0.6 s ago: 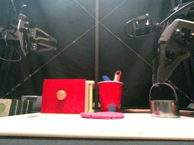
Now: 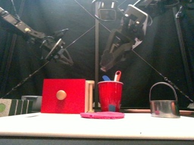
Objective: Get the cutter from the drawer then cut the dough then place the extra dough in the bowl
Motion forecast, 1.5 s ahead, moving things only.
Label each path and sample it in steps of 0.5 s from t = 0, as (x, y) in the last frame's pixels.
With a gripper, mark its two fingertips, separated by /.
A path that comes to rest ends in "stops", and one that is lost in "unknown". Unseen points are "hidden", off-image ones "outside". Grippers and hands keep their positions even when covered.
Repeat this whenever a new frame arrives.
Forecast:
left gripper: (73, 63)/(72, 65) (76, 82)/(73, 84) (76, 85)/(73, 86) (76, 87)/(74, 88)
right gripper: (101, 69)/(105, 71) (67, 76)/(71, 78) (63, 87)/(63, 90) (59, 96)/(57, 100)

